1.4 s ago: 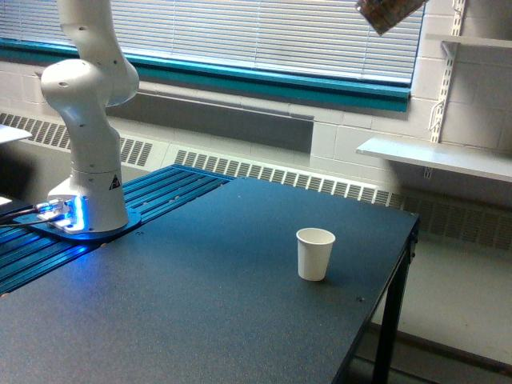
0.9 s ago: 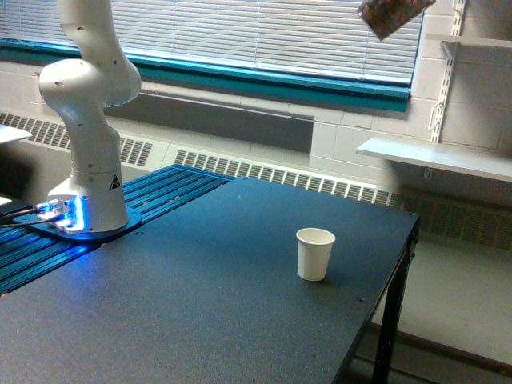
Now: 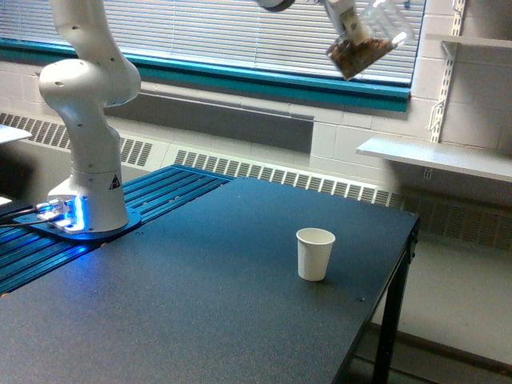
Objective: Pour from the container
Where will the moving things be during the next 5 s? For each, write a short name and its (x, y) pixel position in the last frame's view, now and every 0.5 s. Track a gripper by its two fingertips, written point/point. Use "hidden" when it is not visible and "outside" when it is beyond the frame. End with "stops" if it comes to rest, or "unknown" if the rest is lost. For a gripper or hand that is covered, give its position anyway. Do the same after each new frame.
clear plastic cup: (370, 38) (349, 72) (328, 105) (308, 135) (295, 154) (285, 166) (279, 172) (274, 177) (275, 180) (274, 182) (271, 183)
brown almonds: (359, 56) (339, 88) (318, 121) (299, 149) (285, 167) (275, 179) (269, 184) (265, 189) (267, 191) stops
gripper: (366, 50)/(366, 51) (343, 88)/(342, 89) (324, 119)/(323, 119) (304, 144)/(303, 144) (293, 160)/(292, 161) (281, 175)/(280, 175) (275, 179)/(275, 179) (272, 184)/(272, 184) (273, 188)/(273, 188) stops

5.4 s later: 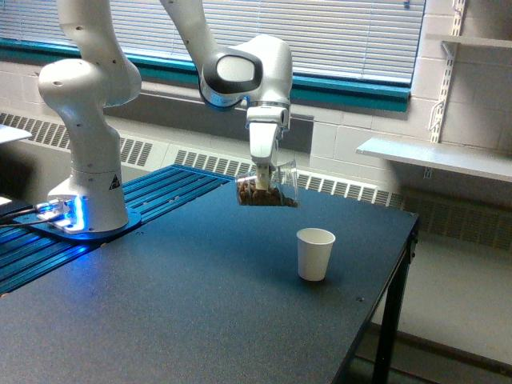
clear plastic cup: (268, 186) (268, 192) (274, 195) (275, 194) (273, 196) (273, 197) (276, 196) (277, 196) (278, 196) (280, 194) (282, 192)
brown almonds: (263, 196) (263, 201) (269, 204) (270, 203) (267, 204) (269, 205) (272, 206) (275, 206) (281, 213) (287, 220) (294, 226)
gripper: (267, 191)/(267, 191) (264, 196)/(265, 196) (272, 200)/(272, 200) (273, 198)/(274, 198) (270, 199)/(270, 199) (270, 200)/(270, 200) (272, 199)/(272, 199) (273, 199)/(273, 199) (273, 198)/(273, 198) (276, 196)/(276, 197) (277, 194)/(278, 194)

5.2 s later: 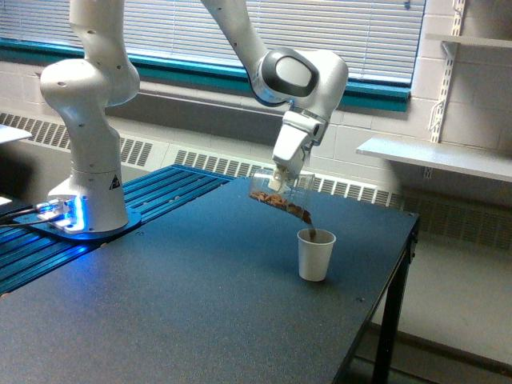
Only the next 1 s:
brown almonds: (296, 229) (307, 242) (314, 251)

